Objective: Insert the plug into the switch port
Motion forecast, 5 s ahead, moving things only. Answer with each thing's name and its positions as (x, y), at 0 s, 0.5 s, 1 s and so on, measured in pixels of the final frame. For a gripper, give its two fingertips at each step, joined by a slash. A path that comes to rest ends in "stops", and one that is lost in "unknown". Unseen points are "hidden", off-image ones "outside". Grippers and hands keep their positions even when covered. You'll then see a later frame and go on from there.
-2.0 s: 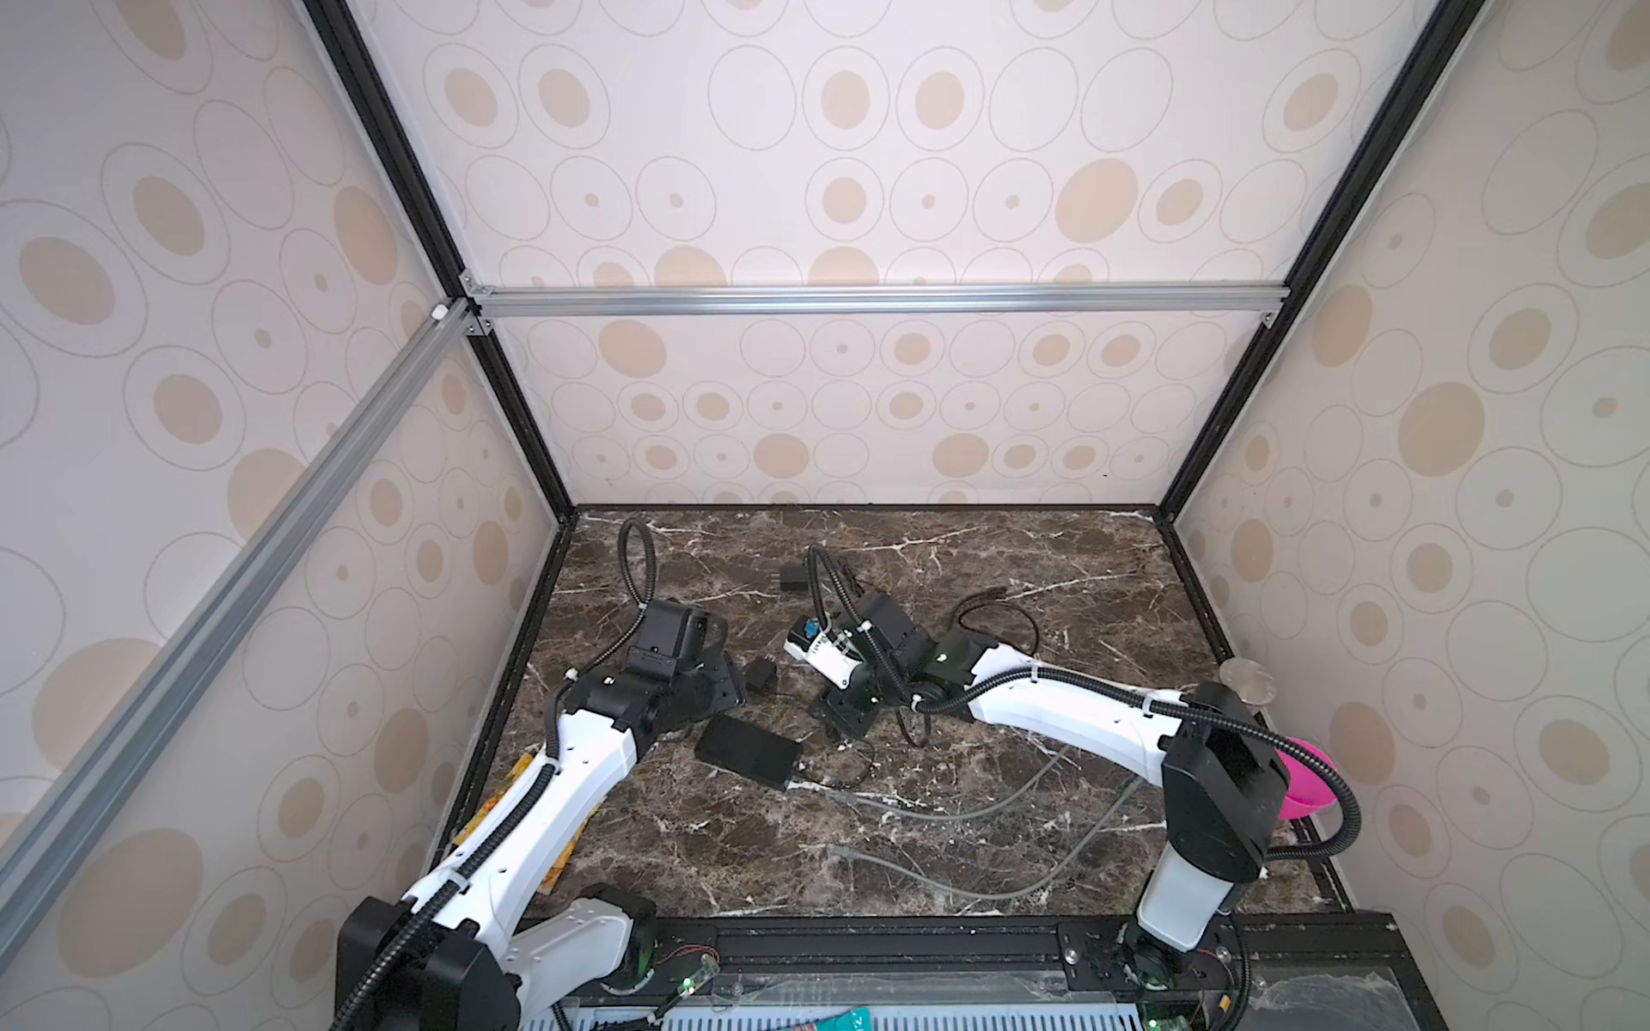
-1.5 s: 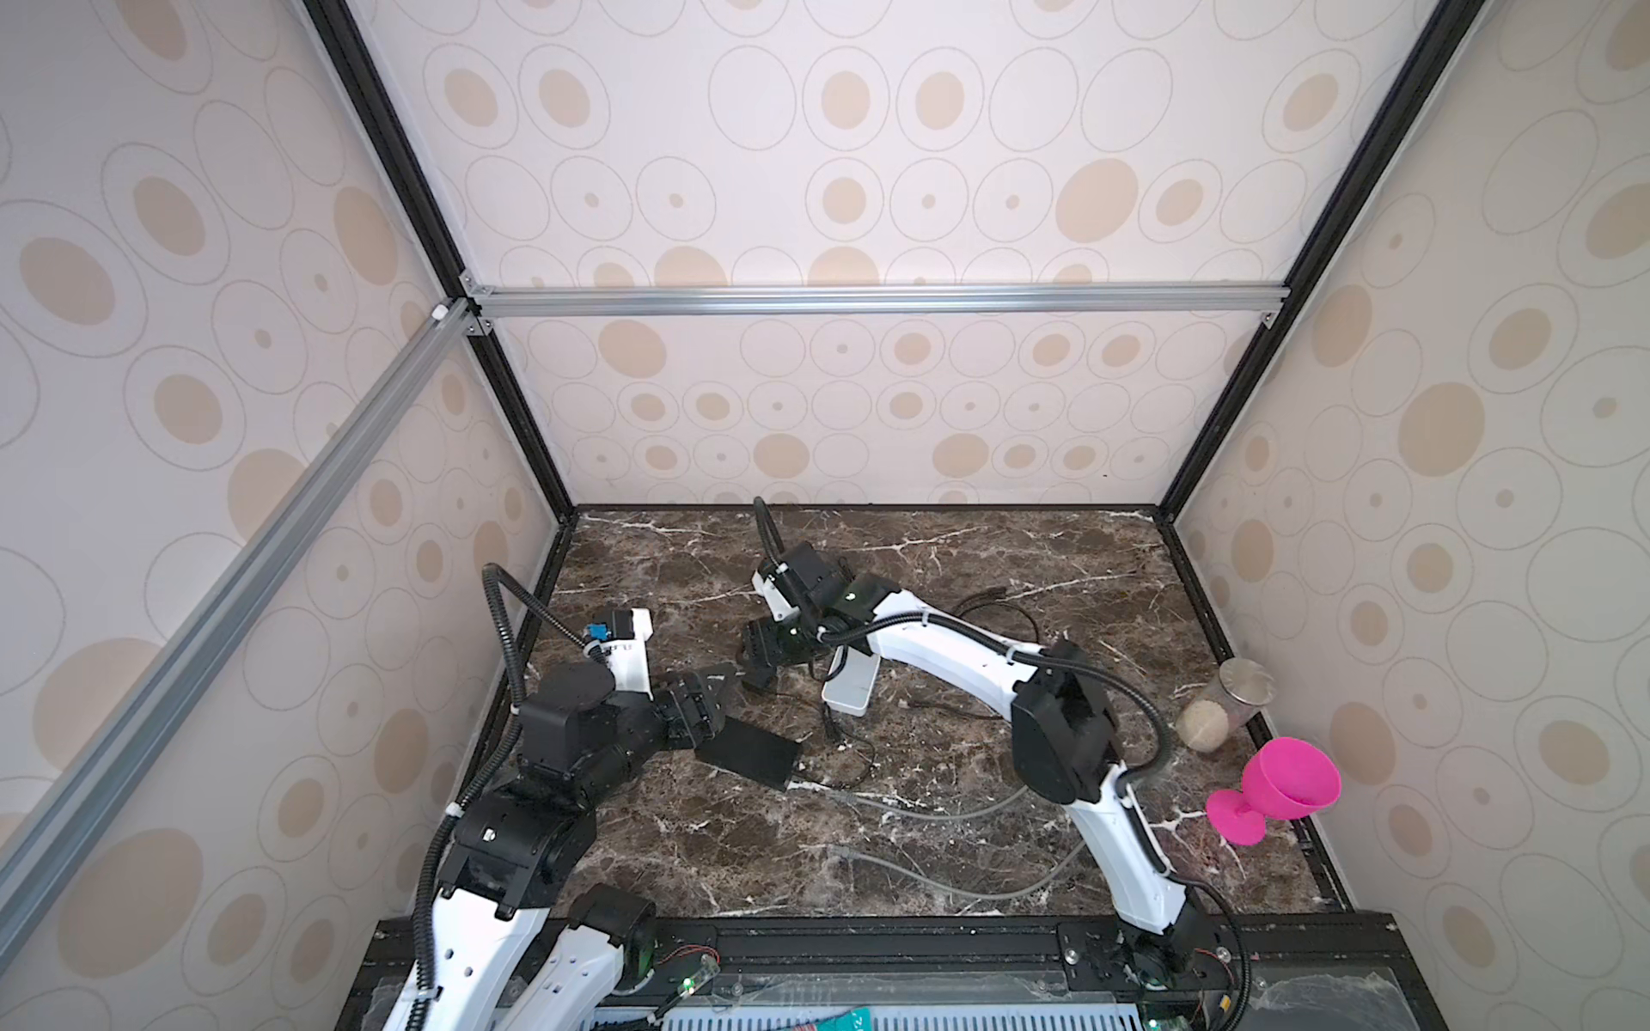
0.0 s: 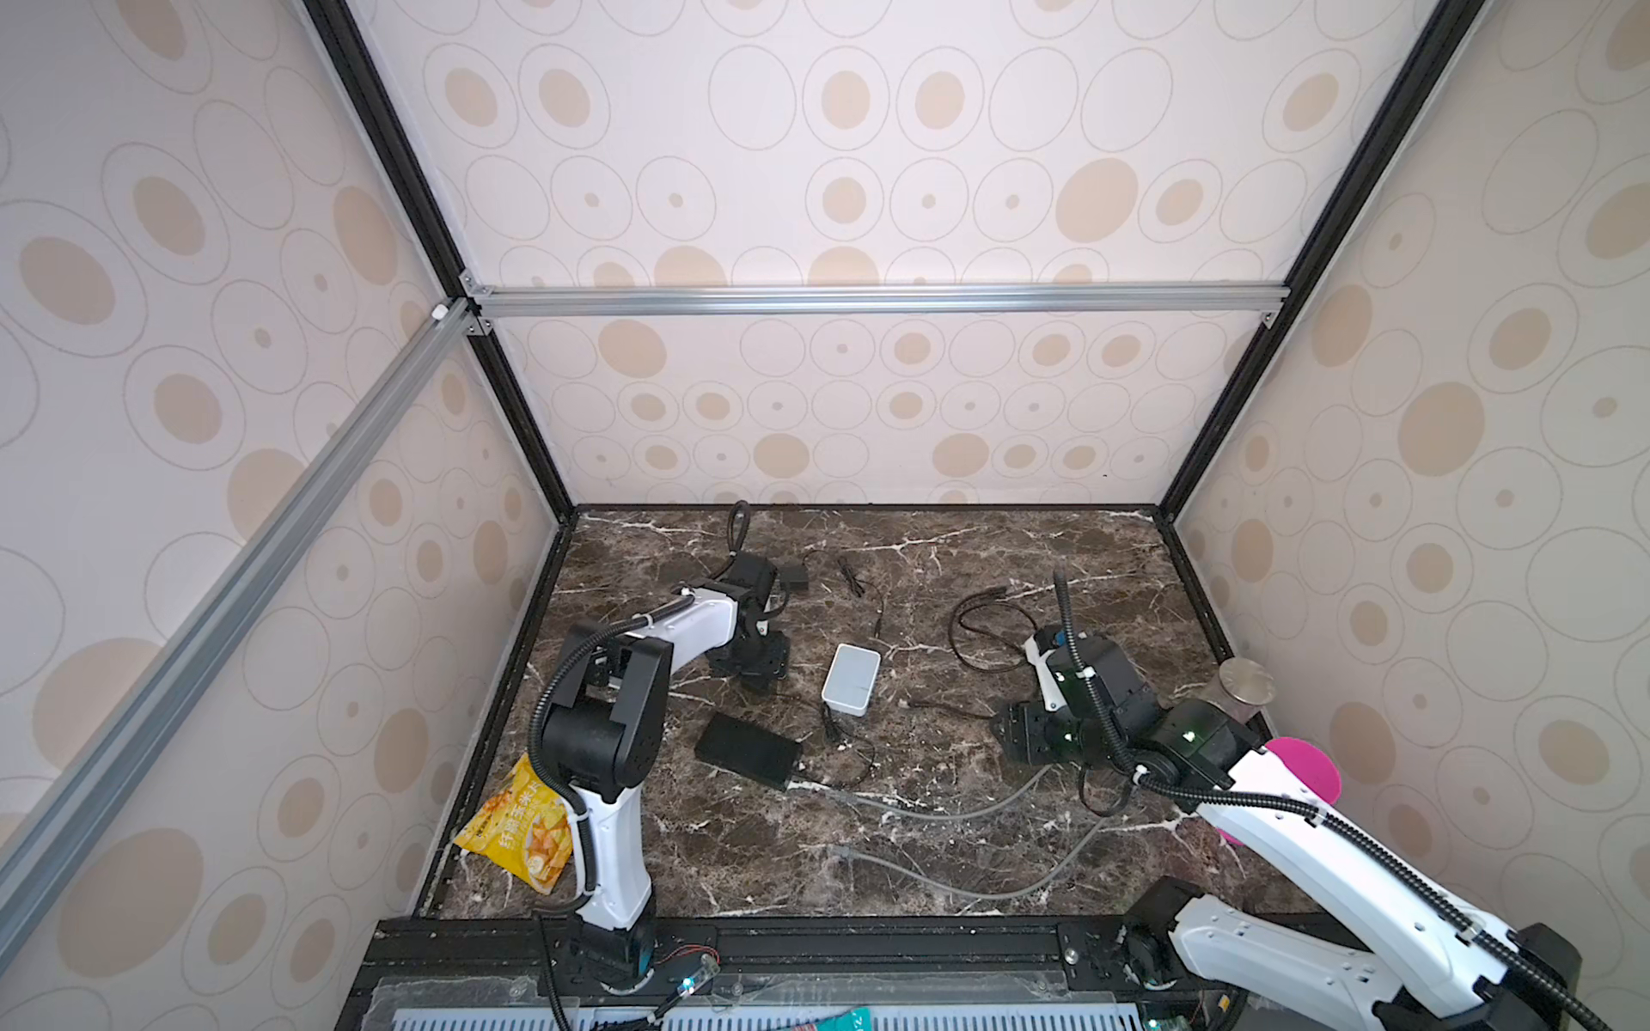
black power adapter: (758, 675) (733, 666) (695, 662) (651, 660) (642, 668) hidden hidden hidden hidden hidden (642, 668)
thin black bundled cord: (833, 727) (807, 703) (772, 689) (730, 682) (725, 688) (725, 688) (725, 688) (725, 688) (725, 688) (722, 669) (719, 650)
robot's left gripper: (741, 671)/(781, 670) (736, 676)/(759, 675) (664, 637)/(686, 630) (631, 640)/(659, 631) (615, 637)/(658, 616) (711, 720)/(744, 699) (713, 717)/(746, 694) (701, 724)/(737, 702) (705, 737)/(740, 715) (701, 758)/(734, 731) (707, 785)/(738, 754)
robot's right gripper: (994, 723)/(1040, 720) (1012, 742)/(1058, 739) (1005, 746)/(1051, 743) (989, 743)/(1033, 742) (941, 749)/(981, 746) (812, 710)/(847, 710) (783, 720)/(816, 724) (775, 730)/(808, 734) (764, 727)/(797, 731) (748, 713)/(781, 717) (710, 688)/(742, 690)

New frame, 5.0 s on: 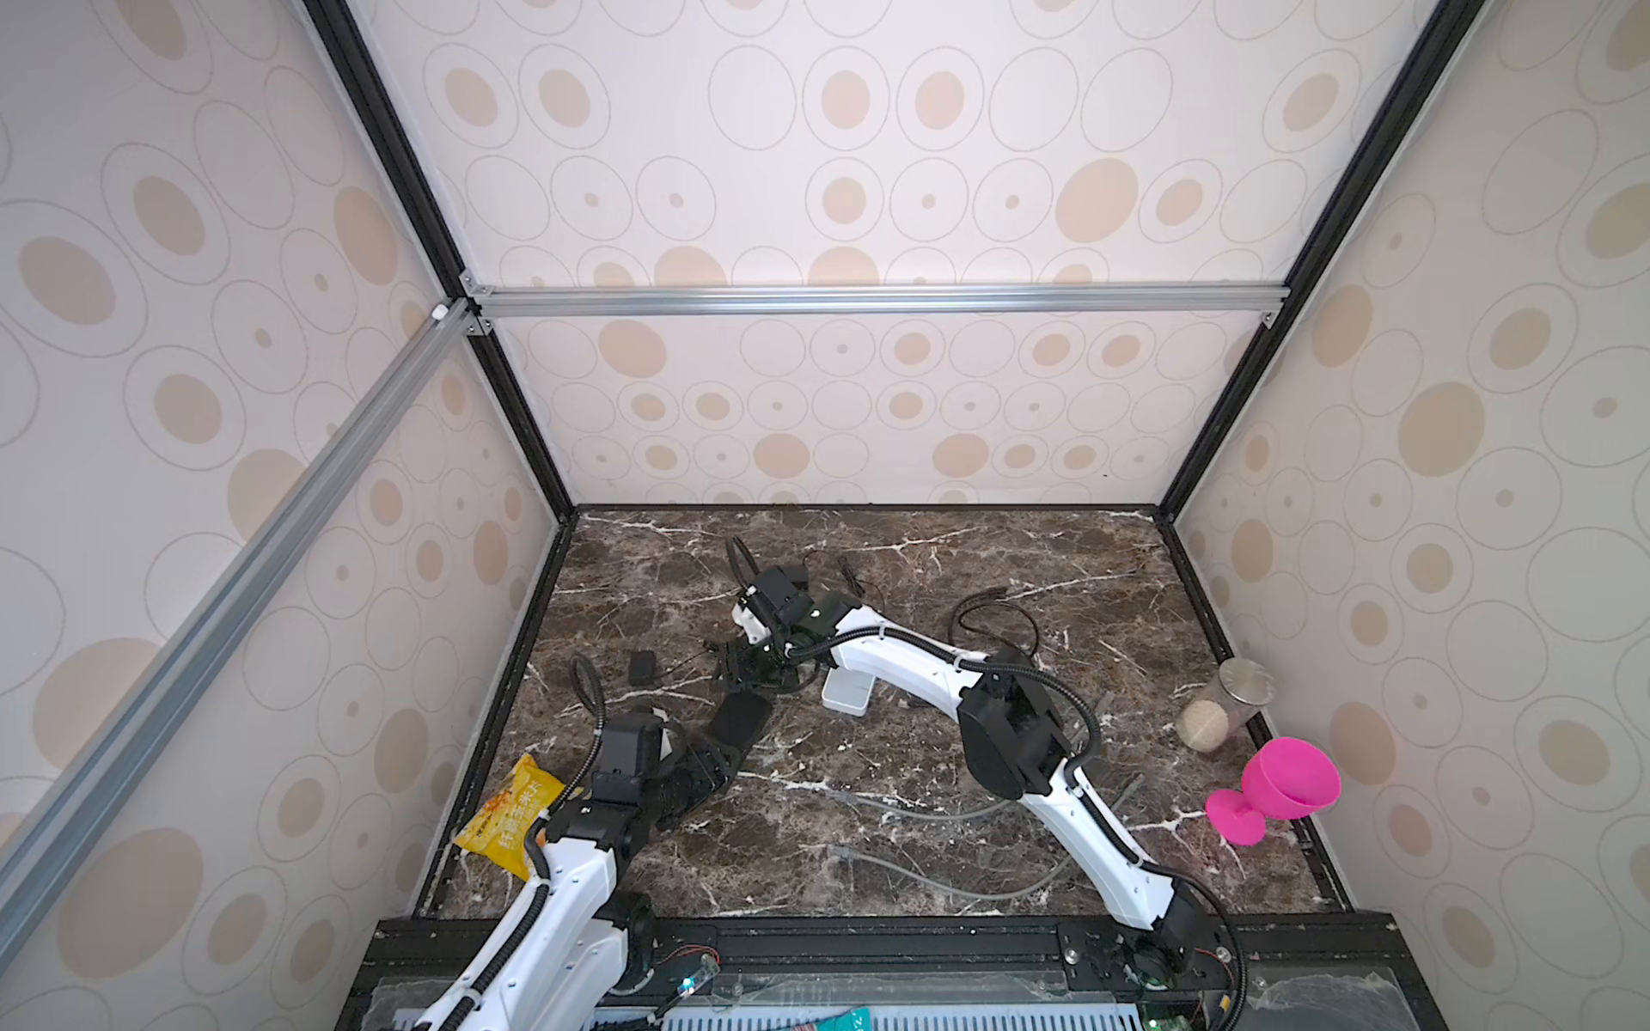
black network switch: (735, 729) (737, 729) (733, 738) (732, 740) (732, 738) (757, 752) (778, 770) stops
robot's left gripper: (707, 785)/(738, 754) (713, 775)/(741, 745) (706, 687)/(761, 666) (715, 717)/(775, 717) (719, 724)/(768, 728) (743, 734)/(783, 739) (775, 756)/(814, 768) (766, 751)/(827, 763) (714, 679)/(777, 671) (669, 715)/(730, 701) (676, 715)/(739, 713)
robot's right gripper: (710, 689)/(742, 690) (816, 650)/(848, 655) (873, 728)/(906, 727) (900, 759)/(934, 756) (899, 760)/(933, 757) (901, 763)/(934, 758) (905, 800)/(926, 775) (895, 871)/(903, 844) (878, 870)/(884, 843) (862, 863)/(865, 844) (864, 830)/(864, 830)

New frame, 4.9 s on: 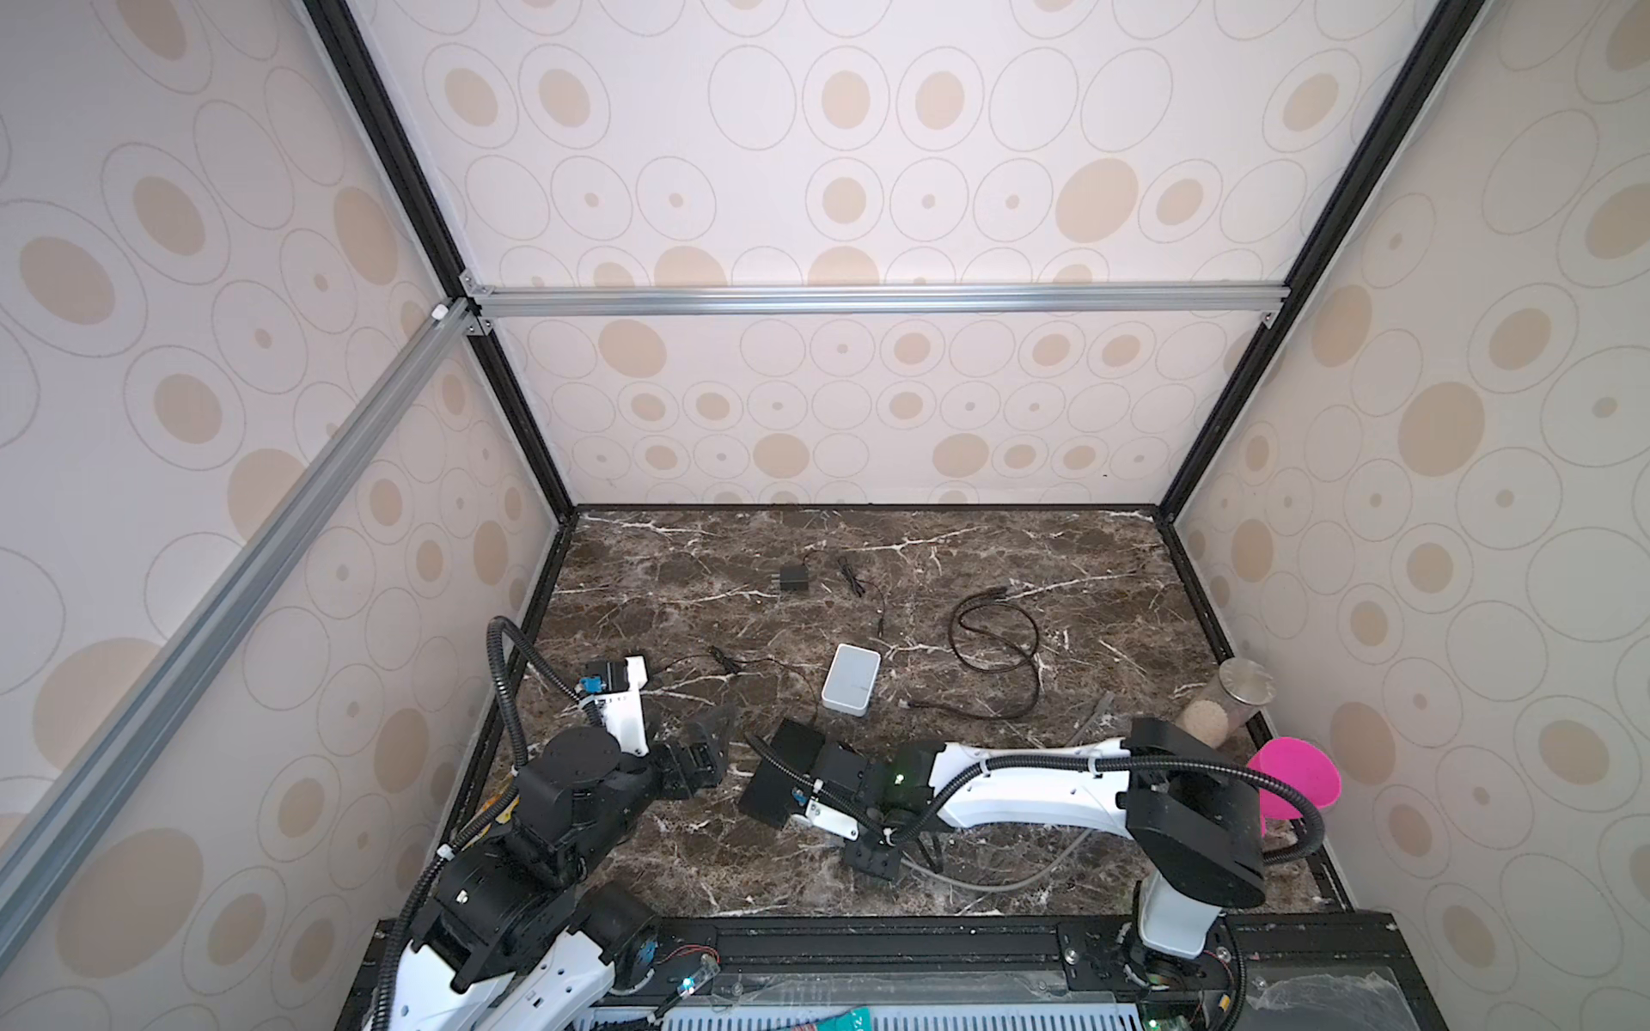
robot's left gripper: (667, 718)/(730, 710) (780, 698)/(825, 738) (857, 720)/(857, 796) (845, 740)/(848, 810) (852, 748)/(853, 810) (854, 760)/(853, 817) (861, 778)/(858, 823) (863, 786)/(860, 822) (862, 793)/(860, 821) (861, 802)/(860, 816) (861, 808)/(860, 816)
robot's right gripper: (863, 847)/(863, 847) (907, 786)/(907, 786) (936, 832)/(936, 832) (918, 830)/(918, 830) (931, 814)/(931, 814) (924, 824)/(924, 824) (919, 813)/(919, 813) (898, 801)/(898, 801) (895, 814)/(895, 814) stops

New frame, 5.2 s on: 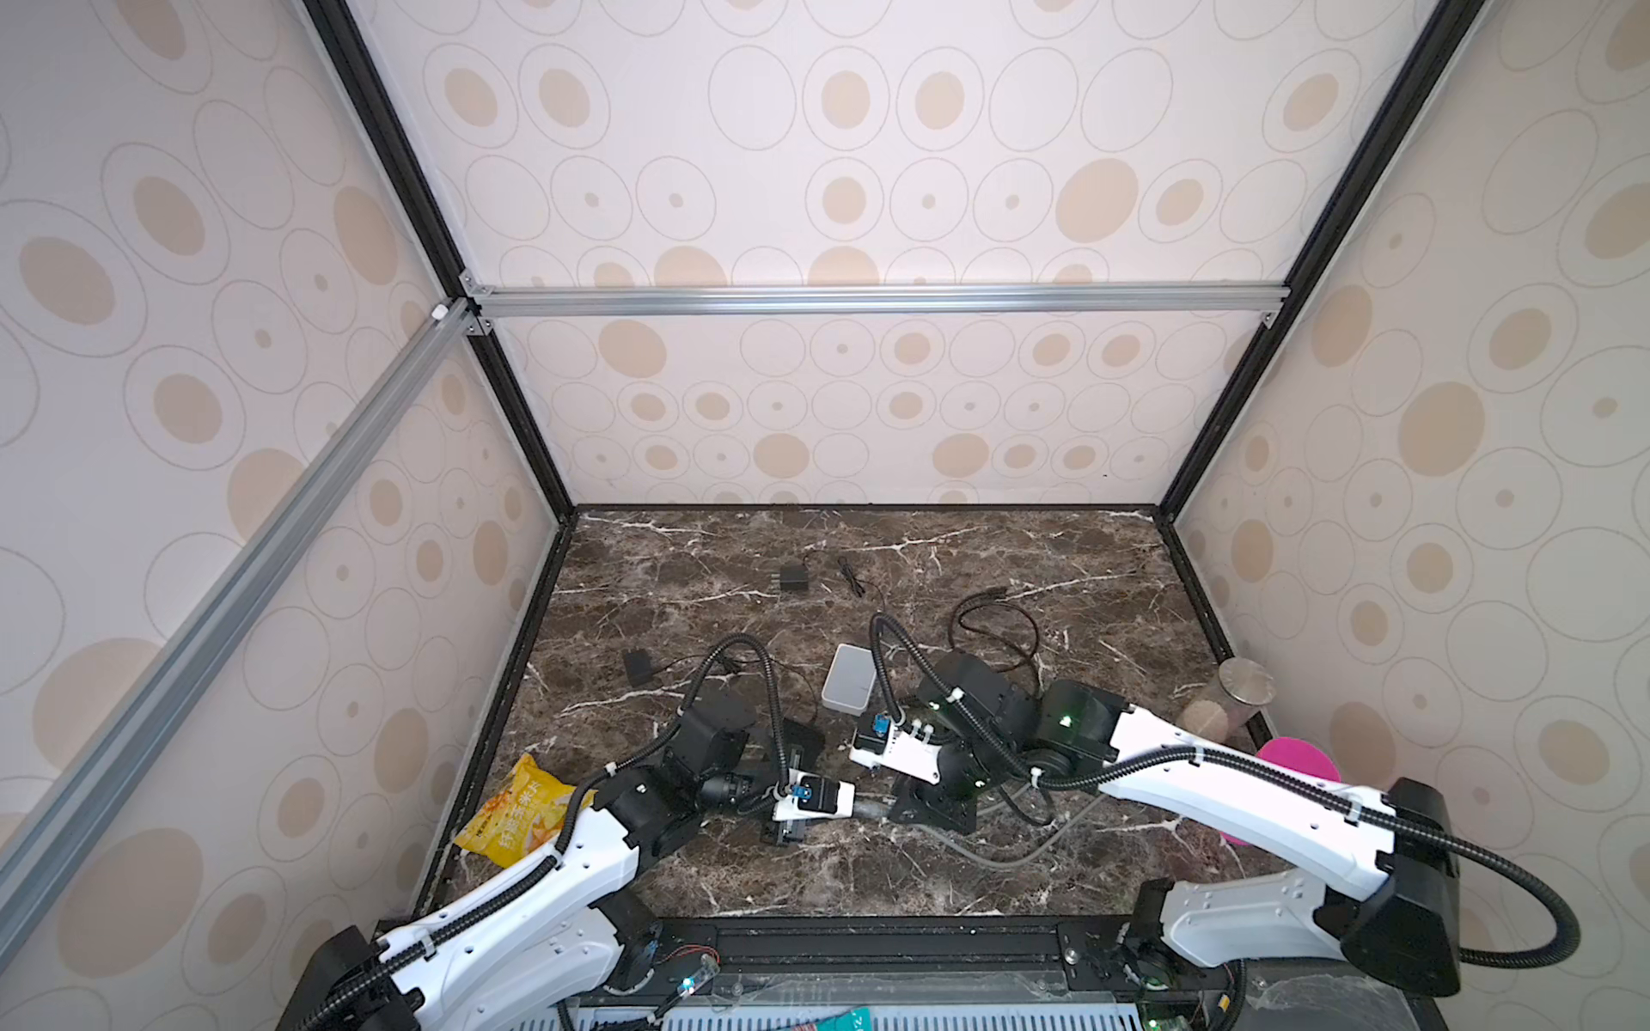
grey ethernet cable with plug: (1011, 835) (1008, 827) (1010, 814) (1011, 807) (1011, 808) (1011, 812) (1011, 809) (1014, 800) stops
robot's left gripper: (861, 809)/(860, 817) (867, 799)/(867, 806) (871, 776)/(872, 783) (876, 763)/(877, 771) (877, 764)/(877, 771) (880, 765)/(880, 772) stops
robot's right gripper: (893, 817)/(896, 796) (901, 779)/(911, 745) (925, 756)/(942, 722) (929, 767)/(945, 732) (926, 777)/(940, 741) (925, 766)/(939, 737) (927, 789)/(937, 756) (910, 779)/(916, 751) (905, 786)/(905, 760) stops

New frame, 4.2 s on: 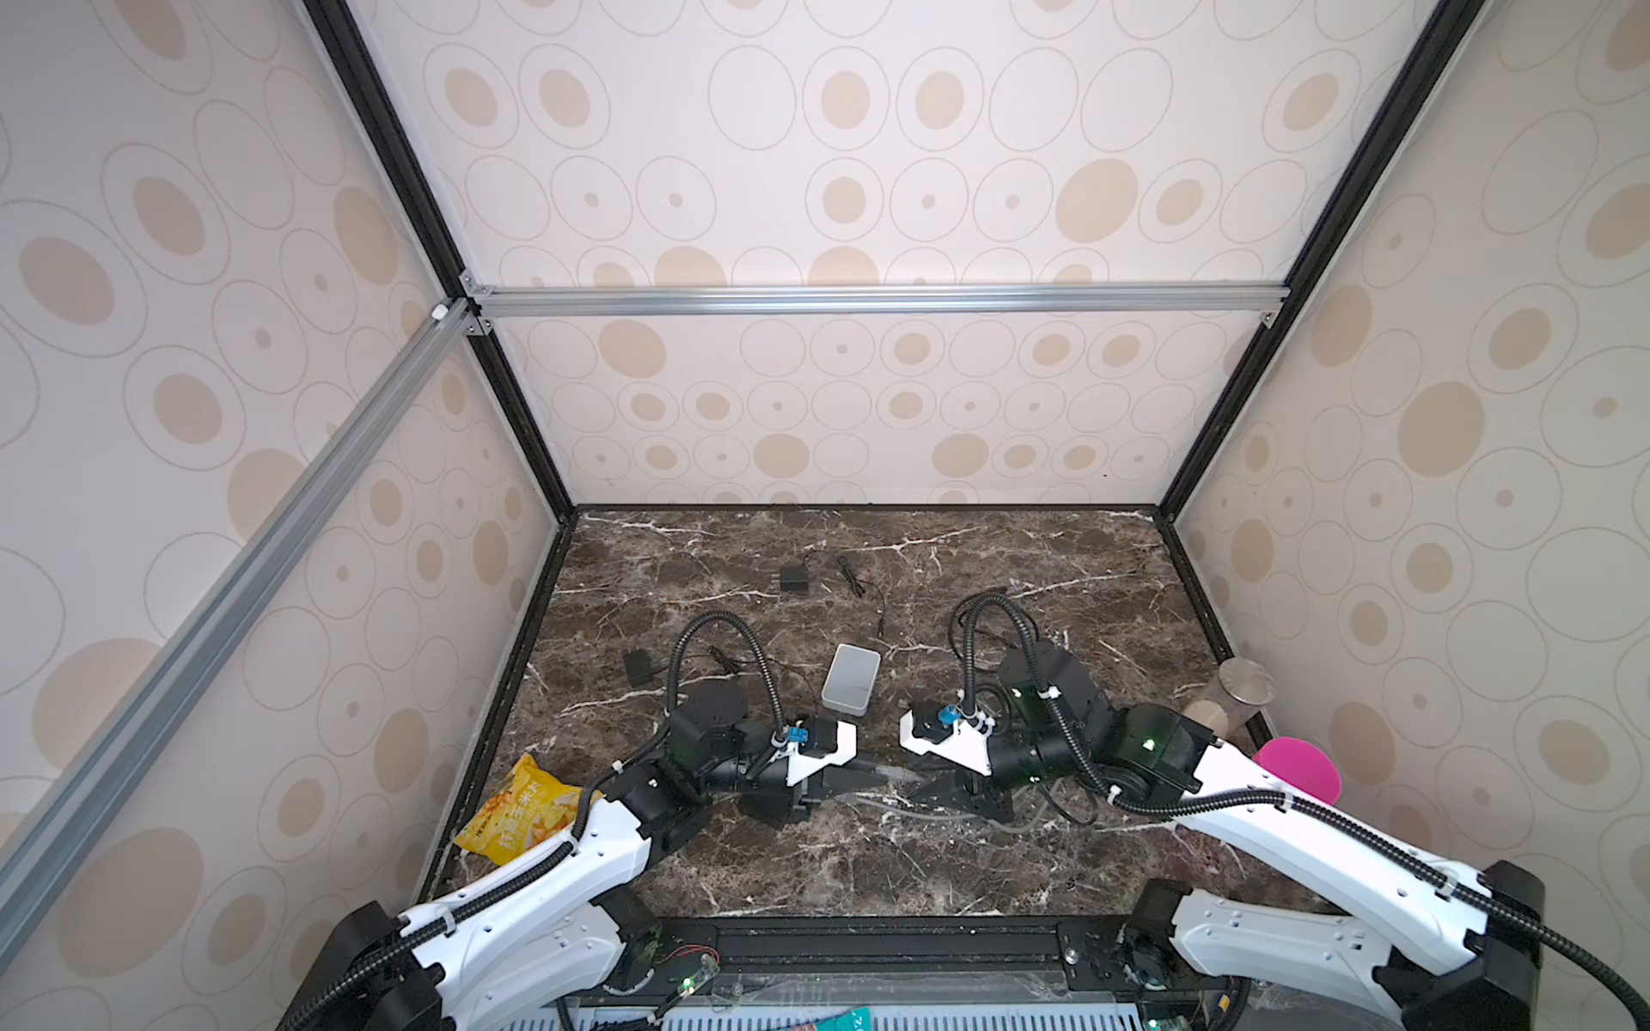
grey ethernet cable with plug: (1013, 799) (1016, 798) (1018, 797) (1021, 796) (1008, 819) (998, 833) (987, 835) (993, 818) (980, 825) stops
robot's left gripper: (885, 776)/(885, 783) (885, 778)/(885, 785) (885, 776)/(885, 783) (820, 672)/(867, 713) (749, 714)/(802, 702) (731, 729)/(780, 709) (731, 744)/(775, 722) (743, 757)/(772, 742) (756, 763)/(772, 755) (773, 767)/(784, 761) (773, 777)/(785, 770)
robot's right gripper: (911, 794)/(911, 768) (907, 783)/(907, 764) (905, 780)/(905, 773) (917, 757)/(919, 752) (898, 800)/(900, 796) (881, 829)/(883, 825) (863, 816)/(866, 813) (866, 793)/(868, 789) (845, 801)/(847, 796) (840, 804)/(842, 799) (852, 813)/(854, 808)

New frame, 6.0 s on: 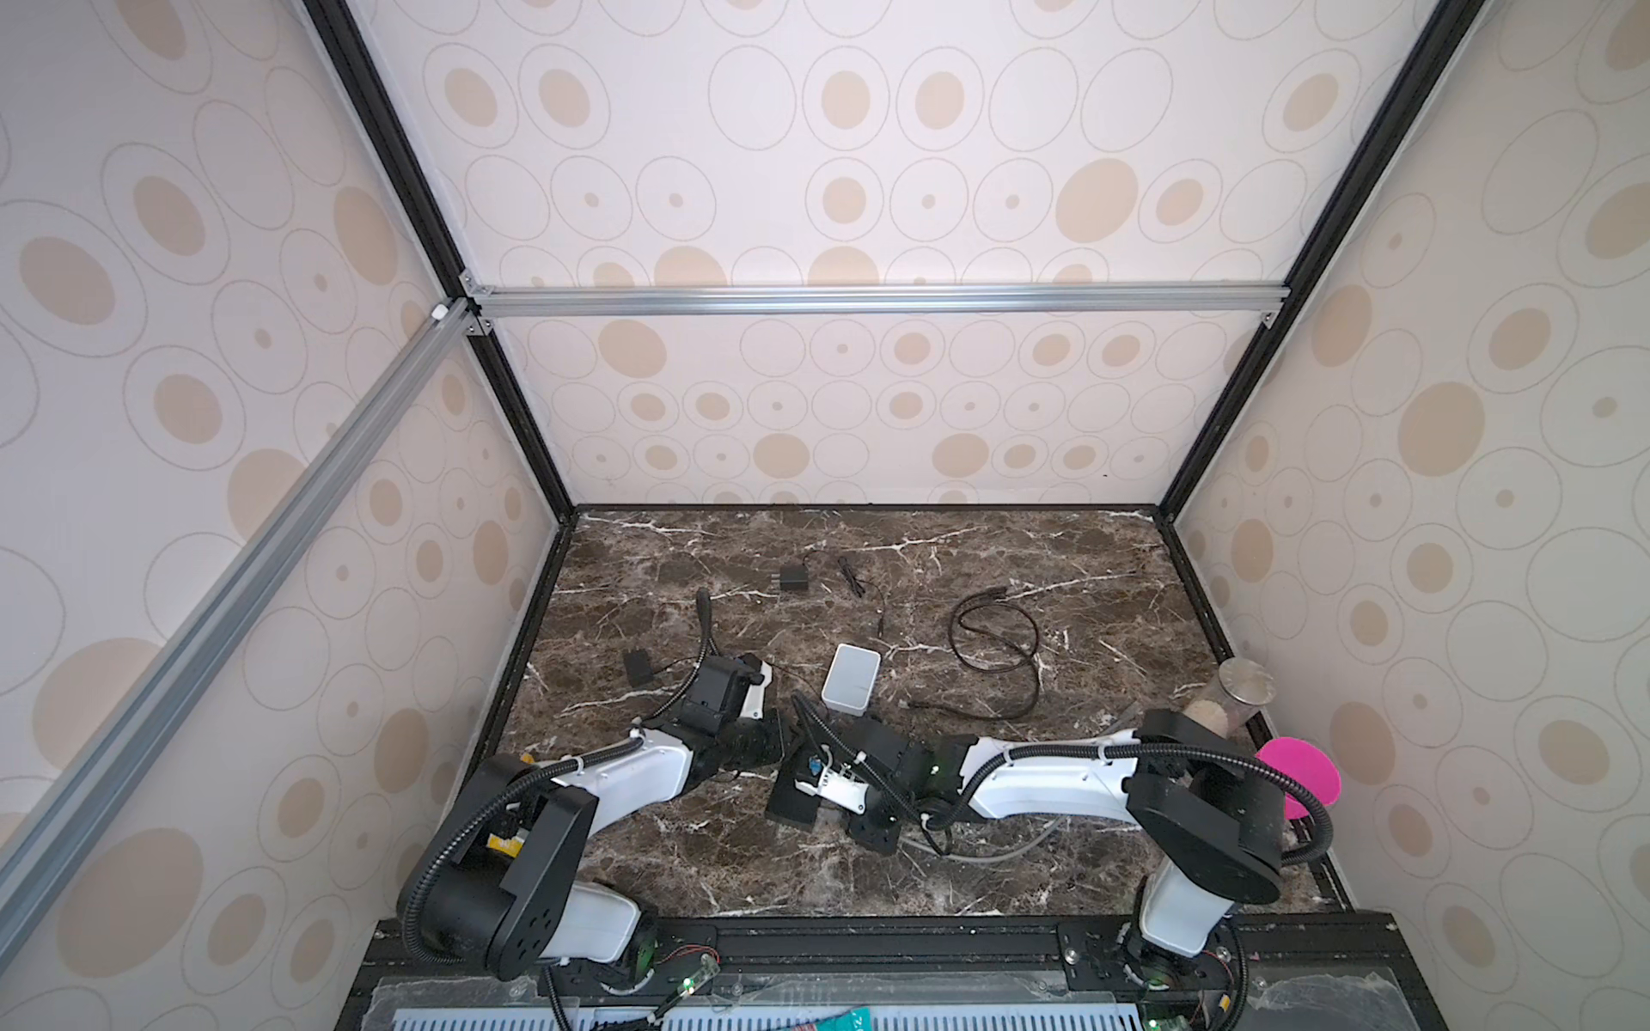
robot's left gripper: (794, 742)/(805, 738) (783, 762)/(796, 757) (782, 774)/(795, 770) (780, 779)/(792, 774) (786, 791)/(797, 785) (782, 771)/(802, 762) (769, 780)/(788, 773) (776, 766)/(788, 762) (779, 767)/(792, 762) (781, 780)/(791, 775) (784, 779)/(793, 774)

